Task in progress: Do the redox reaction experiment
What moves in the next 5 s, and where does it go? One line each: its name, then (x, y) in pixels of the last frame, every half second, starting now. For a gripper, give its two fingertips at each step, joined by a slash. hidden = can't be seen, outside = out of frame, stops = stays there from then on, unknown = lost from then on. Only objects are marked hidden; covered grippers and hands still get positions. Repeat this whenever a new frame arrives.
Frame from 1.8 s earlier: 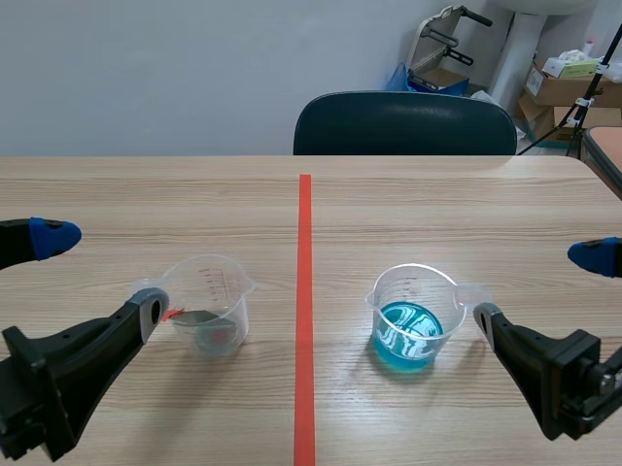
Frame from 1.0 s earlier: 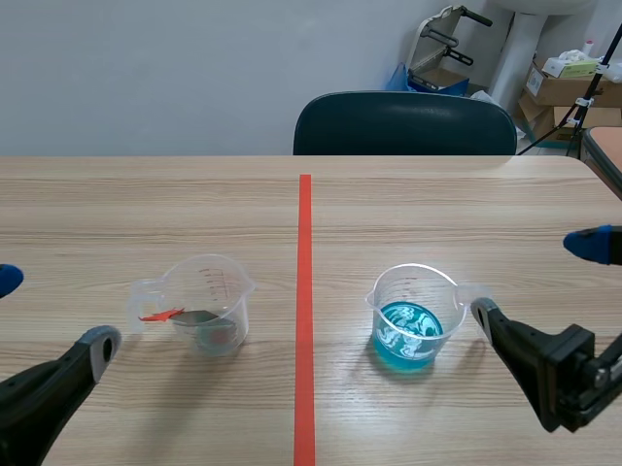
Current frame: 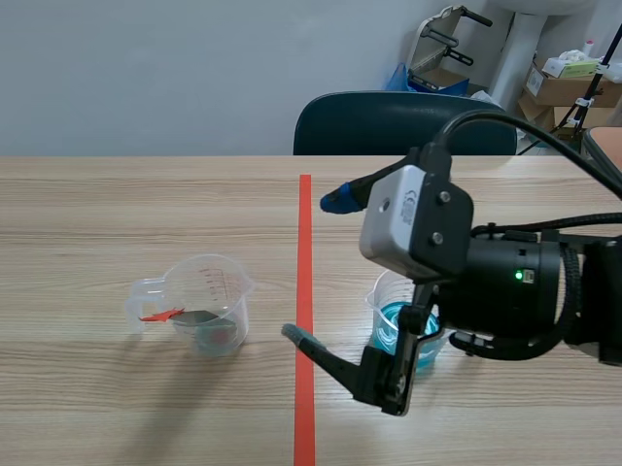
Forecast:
metal strip with red tab: (197, 321) (197, 321) (197, 321) (196, 296) (198, 283) (178, 246) (151, 201) (129, 164) (124, 163) stops
robot's right gripper: (292, 321)/(329, 208) (199, 337)/(225, 218) (158, 317)/(184, 211) (171, 263)/(172, 260) (180, 241)/(181, 239) (145, 161)/(147, 158) (95, 59)/(97, 57) (67, 37)/(68, 35) stops

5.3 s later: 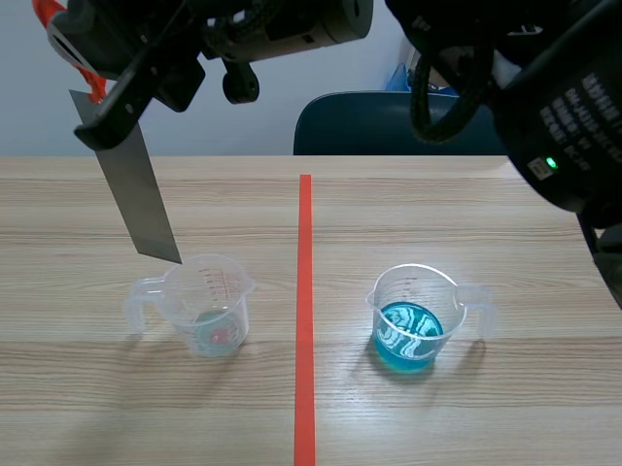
metal strip with red tab: (121, 165) (122, 165) (122, 165) (122, 165) (122, 165) (152, 161) (204, 157) (334, 158) (398, 186) (426, 197) (432, 197)
robot's right gripper: (69, 36)/(71, 34) (69, 36)/(71, 34) (69, 36)/(71, 34) (69, 36)/(71, 34) (69, 36)/(71, 34) (87, 46)/(89, 44) (195, 28)/(196, 26) (349, 50)/(350, 48) (415, 81)/(416, 78) (446, 101)/(446, 99) (458, 102)/(458, 100)

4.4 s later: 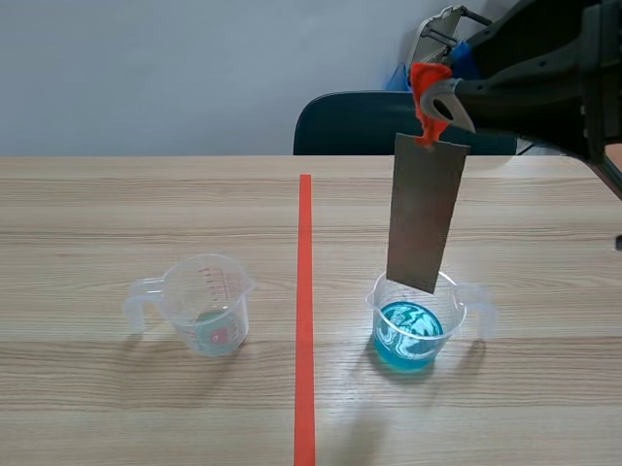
metal strip with red tab: (425, 197) (431, 197) (436, 198) (442, 198) stops
robot's left gripper: outside outside outside outside outside outside outside outside outside outside (1, 346)/(24, 362)
robot's right gripper: (438, 94)/(438, 91) (460, 108)/(461, 105) (457, 101)/(458, 98) stops

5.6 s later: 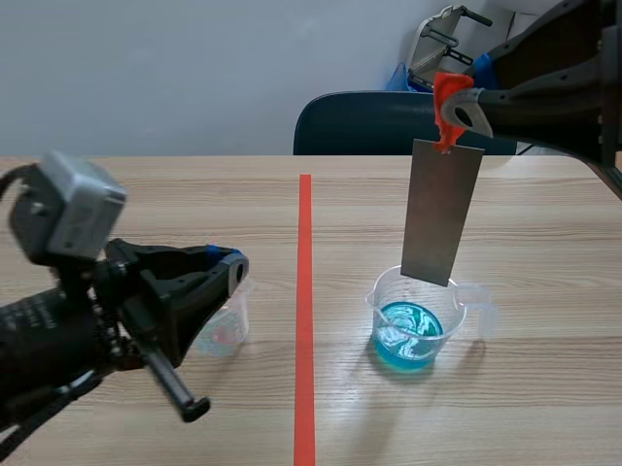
robot's left gripper: (234, 262)/(234, 262) (339, 262)/(339, 262) (388, 264)/(388, 264) (385, 266)/(385, 266) (307, 288)/(307, 288) (256, 320)/(309, 376) (251, 318)/(323, 402) (251, 318)/(323, 402) (252, 314)/(324, 399) stops

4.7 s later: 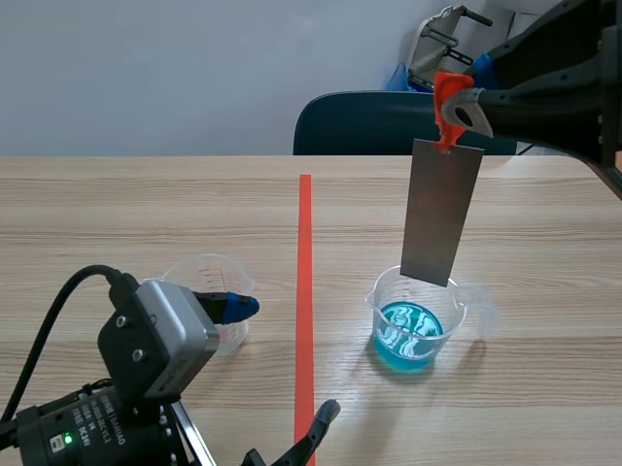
metal strip with red tab: (441, 199) (441, 199) (441, 199) (441, 199) (441, 199) (440, 198) (443, 201) (442, 219) (436, 257) (434, 272) (433, 281)
robot's right gripper: (457, 101)/(457, 99) (457, 101)/(457, 99) (457, 101)/(457, 99) (457, 101)/(457, 99) (457, 101)/(457, 99) (456, 99)/(456, 97) (459, 106)/(460, 103) (467, 141)/(467, 139) (460, 190)/(460, 188) (459, 219)/(459, 217) (457, 248)/(457, 246)

